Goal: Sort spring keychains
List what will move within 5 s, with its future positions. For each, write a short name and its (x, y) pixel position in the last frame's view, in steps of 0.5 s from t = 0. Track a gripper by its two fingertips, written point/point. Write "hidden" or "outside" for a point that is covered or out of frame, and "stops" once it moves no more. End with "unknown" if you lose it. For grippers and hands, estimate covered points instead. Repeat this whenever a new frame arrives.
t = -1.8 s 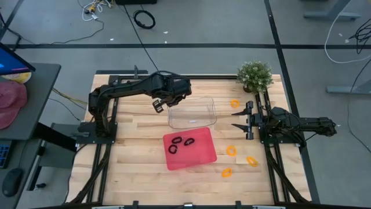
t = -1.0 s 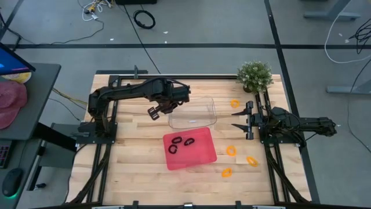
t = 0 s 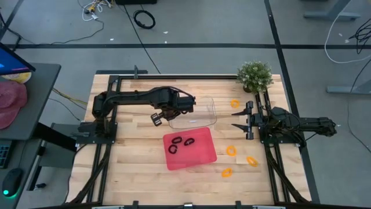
robot's left gripper: (173, 115)/(173, 115) (174, 119)/(174, 119) (174, 120)/(174, 119) (174, 120)/(174, 119) (174, 120)/(174, 120) (176, 126)/(176, 126) (176, 126)/(176, 126) (177, 126)/(177, 126) (179, 129)/(179, 129) (181, 133)/(181, 133) (182, 138)/(182, 138)

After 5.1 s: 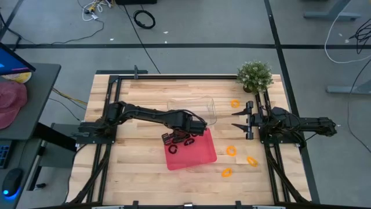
robot's left gripper: (183, 138)/(183, 138) (184, 139)/(184, 139) (184, 139)/(184, 139) (184, 139)/(184, 139) (187, 141)/(187, 141) (187, 143)/(187, 143) (187, 143)/(187, 143) (186, 144)/(187, 144) (185, 144)/(189, 142) (185, 146)/(191, 144) (189, 142)/(195, 140)

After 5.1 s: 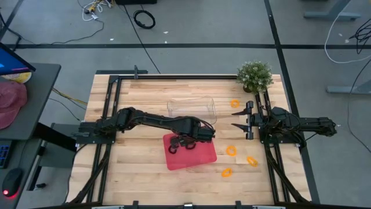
robot's left gripper: (188, 141)/(194, 139) (191, 137)/(197, 135) (190, 136)/(197, 135) (193, 121)/(199, 121) (186, 103)/(192, 108) (173, 83)/(181, 87) (223, 101)/(223, 110) (224, 120)/(220, 129) (182, 109)/(181, 117) (158, 112)/(156, 119) (151, 117)/(149, 124)

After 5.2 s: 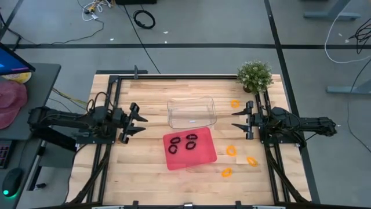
robot's left gripper: (148, 121)/(145, 128) (149, 124)/(147, 130) (147, 129)/(144, 135) (144, 131)/(140, 137) (146, 121)/(145, 128) stops
robot's right gripper: (231, 124)/(232, 115) (231, 124)/(232, 115) (231, 124)/(232, 115) (231, 124)/(232, 115) (231, 124)/(232, 115) (231, 124)/(232, 115) (232, 123)/(233, 113) (243, 116)/(240, 108) (247, 113)/(244, 105) (264, 110)/(260, 101) (273, 104)/(269, 93)

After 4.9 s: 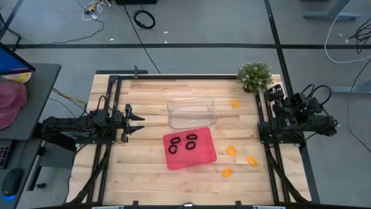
robot's right gripper: (272, 105)/(268, 95) (272, 98)/(269, 87) (278, 85)/(276, 72) (277, 69)/(277, 57) (271, 68)/(272, 56) (256, 83)/(258, 73) (244, 94)/(245, 83) (232, 107)/(232, 97) (230, 125)/(230, 115) (231, 134)/(231, 124) (232, 140)/(232, 129)

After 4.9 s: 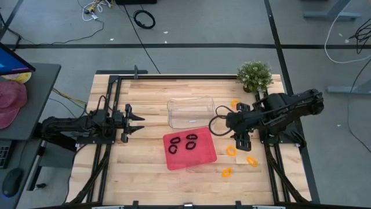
robot's right gripper: (232, 137)/(232, 127) (229, 148)/(229, 137) (230, 152)/(230, 142) (233, 157)/(233, 147) (239, 161)/(239, 151) (244, 168)/(244, 158) (243, 170)/(243, 159) (243, 173)/(243, 163) (242, 176)/(242, 166) (244, 177)/(244, 168) (244, 174)/(245, 164)

